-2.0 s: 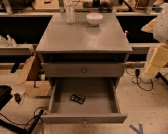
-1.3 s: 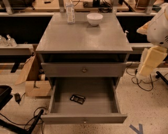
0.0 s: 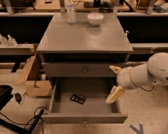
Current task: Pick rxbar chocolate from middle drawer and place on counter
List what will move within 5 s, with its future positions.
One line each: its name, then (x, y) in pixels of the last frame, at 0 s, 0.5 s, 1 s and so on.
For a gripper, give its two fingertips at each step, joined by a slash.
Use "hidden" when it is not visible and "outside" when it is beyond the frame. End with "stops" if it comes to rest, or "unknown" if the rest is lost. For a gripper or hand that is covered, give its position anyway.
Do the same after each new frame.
robot gripper with yellow fingers: (109, 67)/(107, 102) (108, 67)/(105, 102) (101, 73)/(98, 104) (94, 79)/(90, 106) (90, 81)/(85, 105) (87, 82)/(81, 105) (85, 84)/(79, 106) (82, 86)/(76, 107) (80, 87)/(75, 107) (78, 89)/(74, 108) (77, 90)/(73, 107)

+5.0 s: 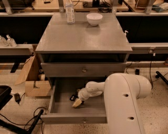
black rxbar chocolate bar: (78, 99) (77, 99) (77, 99) (78, 101) (82, 100) (92, 82) (97, 61) (98, 41) (92, 28) (78, 31) (73, 32)
robot gripper with yellow fingers: (77, 90)/(73, 107) (75, 93)/(73, 103) (74, 94)/(73, 102) (74, 96)/(74, 104) (77, 94)/(77, 103) (88, 75)/(87, 84) (94, 53)/(91, 62) (95, 32)/(91, 42) (90, 19)/(85, 29) (76, 23)/(73, 32) (71, 24)/(68, 33)

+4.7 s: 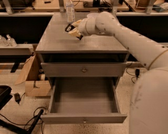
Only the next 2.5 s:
black rxbar chocolate bar: (74, 32) (73, 32) (72, 34) (72, 36) (71, 39) (71, 39)
robot gripper with yellow fingers: (72, 24)/(69, 33) (71, 25)/(68, 33) (72, 22)/(67, 35) (75, 19)/(67, 38) (78, 15)/(67, 41) (91, 4)/(78, 32)

